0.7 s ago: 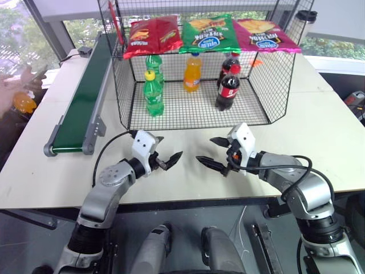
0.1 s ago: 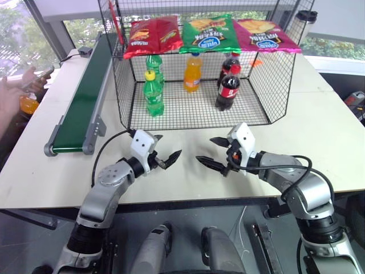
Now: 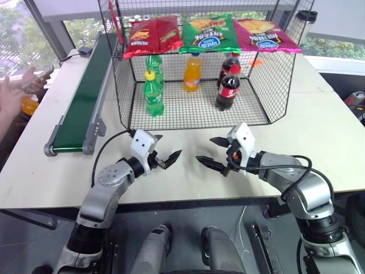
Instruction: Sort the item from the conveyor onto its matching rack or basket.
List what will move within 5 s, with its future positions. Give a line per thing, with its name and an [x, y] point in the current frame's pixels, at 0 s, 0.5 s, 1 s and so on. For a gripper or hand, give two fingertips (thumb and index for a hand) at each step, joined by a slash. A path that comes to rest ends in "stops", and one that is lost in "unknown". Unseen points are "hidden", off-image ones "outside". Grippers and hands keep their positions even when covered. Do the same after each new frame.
orange soda bottle with blue cap: [26, 104] [25, 85] [53, 56] [95, 33] [90, 45] [84, 58] [76, 73] [64, 94] [52, 115] [75, 111] [131, 118]
left gripper: [163, 135]/[182, 150] [162, 135]/[182, 149] [162, 135]/[181, 149] [160, 135]/[179, 150] [134, 125]/[156, 138] [80, 120]/[107, 124] [48, 133]/[76, 132] [47, 128]/[76, 129] [51, 129]/[78, 127] [82, 117]/[104, 122] [140, 121]/[154, 134]
right gripper: [209, 139]/[196, 157] [209, 139]/[195, 157] [208, 139]/[194, 156] [207, 138]/[194, 156] [199, 134]/[188, 157] [184, 130]/[177, 158] [179, 129]/[172, 158] [182, 130]/[174, 158] [183, 131]/[175, 159] [183, 126]/[175, 153] [184, 117]/[174, 144]
hand on the left: [28, 95]/[7, 77] [29, 82]/[18, 65] [56, 54]/[53, 38] [86, 29]/[83, 10] [52, 55]/[41, 35] [17, 87]/[7, 74] [11, 91]/[10, 83] [16, 90]/[16, 92] [18, 88]/[18, 94] [17, 87]/[18, 94] [13, 88]/[15, 97]

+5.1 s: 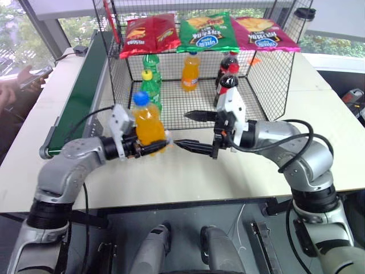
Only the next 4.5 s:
orange soda bottle with blue cap: [149, 125] [169, 133] [182, 135] [182, 136] [186, 127] [191, 106] [192, 93] [192, 94] [192, 97] [192, 99]
left gripper: [157, 127]/[169, 142] [177, 136]/[186, 152] [189, 138]/[200, 155] [189, 136]/[199, 154] [173, 132]/[185, 150] [147, 127]/[165, 143] [143, 127]/[164, 138] stops
right gripper: [184, 115]/[173, 142] [181, 112]/[171, 139] [176, 112]/[165, 140] [177, 115]/[167, 138] [182, 108]/[171, 127] [191, 90]/[177, 101] [196, 80]/[180, 86] [197, 80]/[180, 86] [200, 79]/[179, 88] [203, 87]/[182, 102]
hand on the left: [11, 89]/[14, 98] [13, 88]/[15, 98] [11, 89]/[15, 98] [16, 90]/[17, 99] [16, 90]/[17, 99] [13, 89]/[15, 99] [11, 92]/[14, 101] [12, 98]/[15, 106] [18, 111]/[22, 114] [23, 120]/[28, 118]

